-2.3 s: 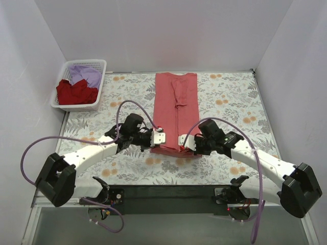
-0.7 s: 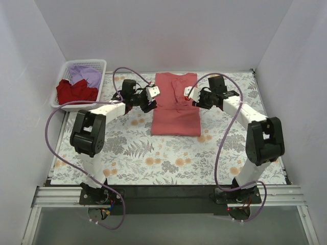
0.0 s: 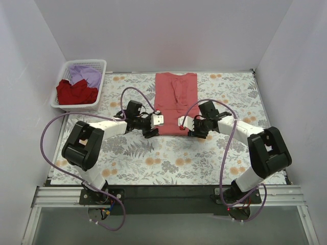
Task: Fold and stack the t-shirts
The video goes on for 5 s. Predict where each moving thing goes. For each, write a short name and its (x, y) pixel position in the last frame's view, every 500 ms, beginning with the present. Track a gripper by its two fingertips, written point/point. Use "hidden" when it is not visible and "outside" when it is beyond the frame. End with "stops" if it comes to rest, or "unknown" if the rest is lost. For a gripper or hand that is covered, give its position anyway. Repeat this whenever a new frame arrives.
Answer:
salmon pink t-shirt: (176, 105) (176, 105) (175, 115) (173, 126) (172, 133) (171, 141) (169, 149) stops
robot's left gripper: (159, 126)/(160, 135) (159, 132)/(159, 133) (159, 120)/(160, 121) (155, 142)/(155, 143) (155, 109)/(155, 110) (154, 120)/(154, 121) (153, 129)/(153, 136) (171, 131)/(171, 138) (171, 135)/(171, 141) (169, 142)/(169, 143) (169, 134)/(169, 135)
robot's right gripper: (195, 136)/(195, 129) (195, 133)/(195, 133) (197, 117)/(197, 117) (199, 140)/(199, 140) (191, 115)/(191, 115) (189, 122)/(189, 122) (188, 134)/(189, 131) (178, 122)/(178, 122) (174, 127)/(174, 127) (170, 135)/(170, 135) (170, 137)/(170, 137)

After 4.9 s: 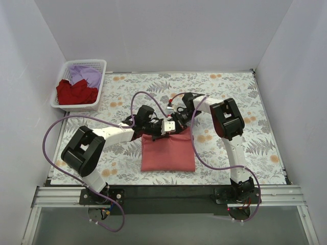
salmon pink t-shirt: (168, 150) (166, 147) (166, 146) (166, 146) (166, 146) (166, 146) (166, 146) (166, 146) (167, 142) (170, 135) (175, 131)
robot's left gripper: (170, 135)/(170, 136) (169, 126)/(169, 127) (168, 123)/(169, 128) (154, 110)/(156, 116) (153, 122)/(154, 127) (152, 123)/(153, 128) (151, 126)/(152, 129) (151, 126)/(151, 127) (152, 116)/(152, 117) (154, 118)/(154, 119) (152, 111)/(156, 115)
robot's right gripper: (170, 137)/(170, 137) (170, 137)/(170, 137) (172, 136)/(173, 136) (182, 123)/(183, 121) (187, 133)/(188, 130) (188, 139)/(190, 136) (190, 140)/(190, 139) (190, 138)/(190, 138) (191, 126)/(191, 126) (193, 127)/(193, 127) (193, 112)/(197, 108)

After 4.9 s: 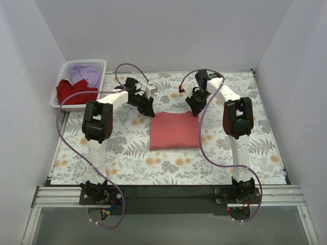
salmon pink t-shirt: (175, 131) (175, 131) (176, 131) (176, 131) (176, 131) (194, 125) (225, 111) (231, 106) (231, 105) (230, 100) (229, 93)
robot's left gripper: (154, 115)/(155, 116) (156, 113)/(162, 112) (164, 146)/(170, 138) (155, 136)/(162, 130) (124, 107)/(137, 101) (123, 108)/(135, 102) (123, 109)/(135, 104) (123, 107)/(135, 102) (122, 104)/(135, 99) stops
robot's right gripper: (194, 116)/(195, 114) (183, 118)/(190, 113) (180, 144)/(185, 149) (190, 132)/(197, 133) (173, 132)/(185, 124) (186, 130)/(198, 124) (227, 112)/(238, 106) (231, 104)/(244, 97) (223, 130)/(237, 126) (222, 122)/(237, 119) (222, 108)/(236, 107)

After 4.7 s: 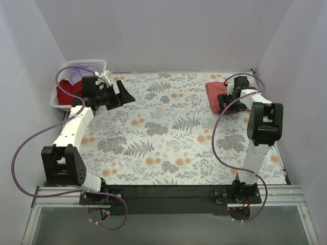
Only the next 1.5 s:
salmon pink t-shirt: (229, 97) (229, 88) (230, 86) (231, 84)
robot's left gripper: (123, 104)/(135, 99) (123, 105)/(135, 100) (123, 106)/(135, 101) (122, 95)/(135, 93)
robot's right gripper: (222, 114)/(236, 112) (222, 104)/(237, 102) (222, 99)/(236, 98) (222, 97)/(236, 95)

